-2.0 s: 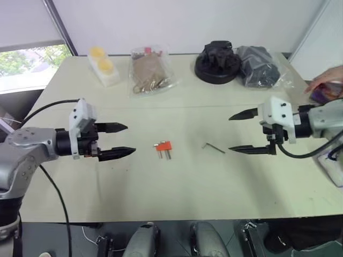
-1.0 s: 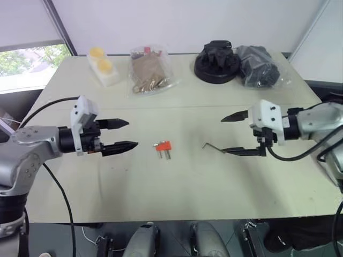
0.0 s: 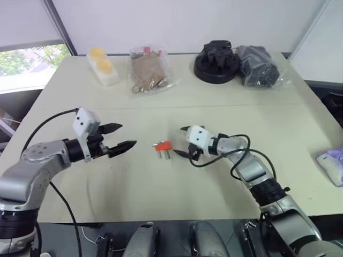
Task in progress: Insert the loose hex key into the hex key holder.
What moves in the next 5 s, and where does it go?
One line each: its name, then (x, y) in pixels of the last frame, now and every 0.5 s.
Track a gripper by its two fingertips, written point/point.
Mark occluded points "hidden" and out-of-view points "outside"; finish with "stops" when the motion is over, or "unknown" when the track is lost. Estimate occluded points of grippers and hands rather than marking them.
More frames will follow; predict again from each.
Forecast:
orange hex key holder: (163, 148) (161, 148) (159, 149) (158, 149) (162, 143) (168, 109) (165, 101) (162, 105) stops
left gripper: (123, 125)/(137, 141) (122, 125)/(137, 141) (122, 125)/(137, 141) (122, 125)/(137, 141) (123, 123)/(138, 140) (137, 100)/(150, 116) (155, 89)/(165, 103) (161, 95)/(170, 109) (164, 99)/(170, 107) (166, 101)/(169, 104) (165, 103)/(168, 106)
right gripper: (180, 128)/(173, 150) (171, 134)/(165, 156) (166, 136)/(160, 158) (163, 141)/(159, 155) (167, 137)/(165, 147) (174, 102)/(173, 112) (172, 93)/(173, 105) (169, 96)/(171, 108) (168, 97)/(169, 108) (169, 91)/(169, 110) (182, 96)/(179, 122)

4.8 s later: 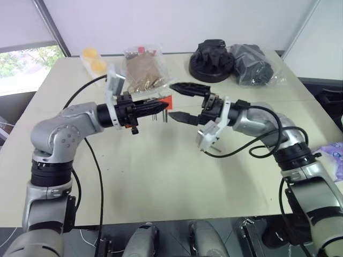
orange hex key holder: (161, 106) (159, 109) (158, 111) (158, 112) (158, 111) (158, 105) (158, 100) (159, 97) stops
metal L-shaped hex key: (213, 147) (213, 147) (213, 147) (212, 145) (208, 132) (198, 100) (178, 75) (168, 67) (165, 70) stops
left gripper: (166, 101)/(169, 104) (164, 106)/(167, 109) (163, 109)/(166, 112) (163, 110)/(166, 113) (163, 108)/(166, 112) (162, 102)/(165, 105) (162, 96)/(165, 99) (162, 93)/(165, 96) stops
right gripper: (169, 86)/(168, 114) (200, 112)/(196, 135) (211, 129)/(205, 149) (209, 134)/(203, 150) (204, 124)/(201, 132) (195, 91)/(194, 93) (178, 63)/(176, 65) (169, 54)/(167, 56) (165, 57)/(162, 59) stops

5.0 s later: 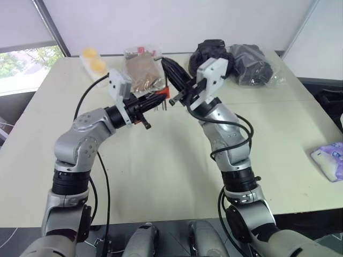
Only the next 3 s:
orange hex key holder: (161, 96) (162, 98) (164, 100) (187, 132) (192, 150) (192, 152) (193, 153)
metal L-shaped hex key: (164, 71) (167, 85) (170, 98) (193, 132) (197, 150) stops
left gripper: (164, 92)/(167, 95) (165, 93)/(168, 96) (167, 94)/(169, 97) (190, 127)/(192, 130) (195, 146)/(197, 149) (175, 119)/(185, 129) (160, 99)/(174, 116)
right gripper: (164, 57)/(162, 60) (181, 75)/(174, 83) (198, 92)/(185, 105) (217, 100)/(205, 115) (222, 100)/(209, 115) (221, 107)/(210, 122) (222, 117)/(214, 133)

